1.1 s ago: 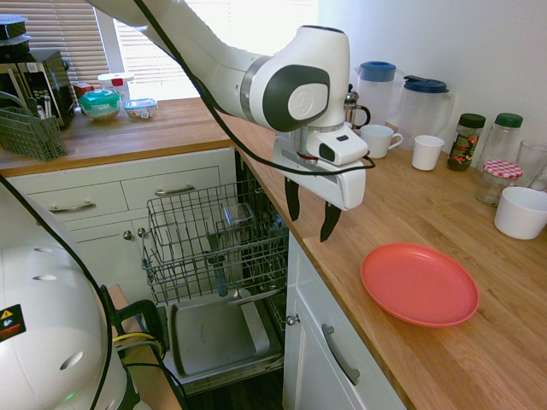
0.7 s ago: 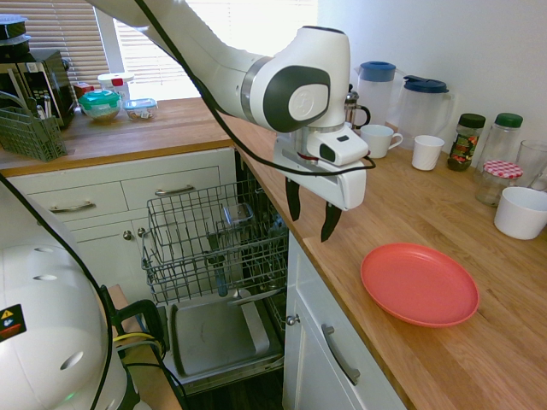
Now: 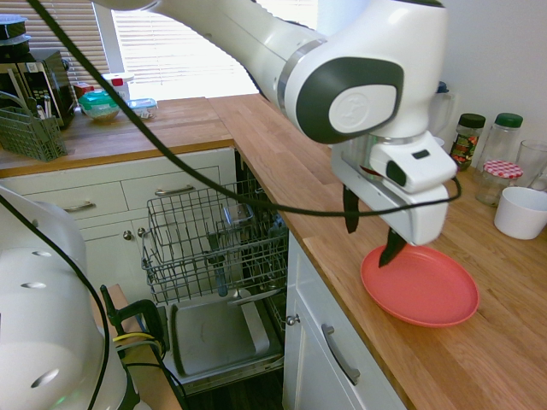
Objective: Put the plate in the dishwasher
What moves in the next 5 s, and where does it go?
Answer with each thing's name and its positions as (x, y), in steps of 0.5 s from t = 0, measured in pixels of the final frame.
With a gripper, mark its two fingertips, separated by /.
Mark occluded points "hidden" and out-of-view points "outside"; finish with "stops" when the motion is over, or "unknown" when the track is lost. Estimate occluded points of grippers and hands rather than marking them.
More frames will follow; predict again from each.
red plate: (420, 284) (420, 284) (420, 284) (420, 284) (419, 284) (416, 281) (412, 266) (409, 216) (359, 143) (297, 104) (241, 124)
gripper: (389, 266)/(359, 233) (442, 318)/(409, 273) (459, 340)/(432, 290) (456, 336)/(433, 286) (454, 338)/(435, 292) (443, 323)/(435, 302) (441, 312)/(438, 307) (452, 253)/(452, 253) (380, 111)/(380, 111) (319, 76)/(319, 76) (255, 90)/(255, 90)

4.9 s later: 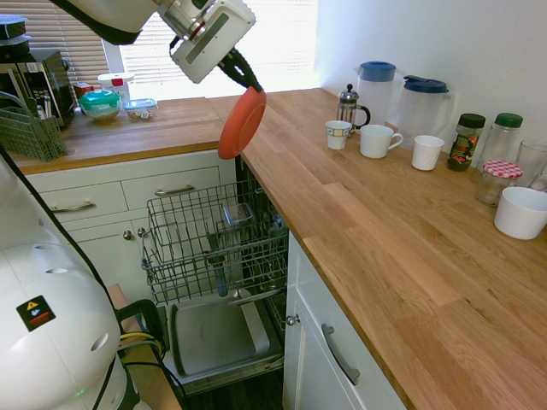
red plate: (243, 122) (232, 133) (215, 135) (196, 160) (192, 183) (193, 199) (197, 204) (199, 211) (201, 220) (200, 224) (198, 224)
gripper: (262, 89)/(262, 89) (244, 97)/(244, 97) (213, 101)/(213, 101) (192, 130)/(192, 130) (187, 154)/(187, 154) (190, 170)/(190, 170) (194, 176)/(194, 176) (198, 182)/(198, 182) (197, 192)/(197, 192) (196, 196)/(196, 196) (195, 197)/(194, 199)

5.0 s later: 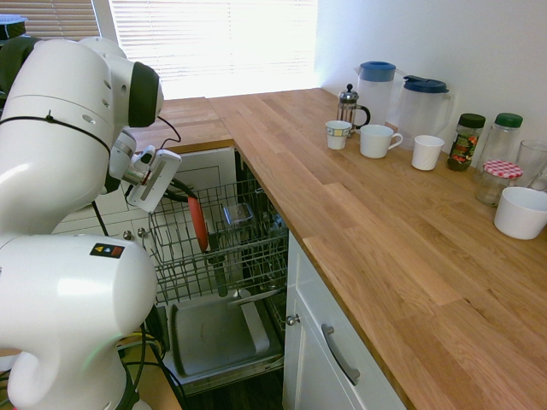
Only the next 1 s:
gripper: (195, 197)/(194, 199) (195, 192)/(189, 201) (186, 170)/(174, 186)

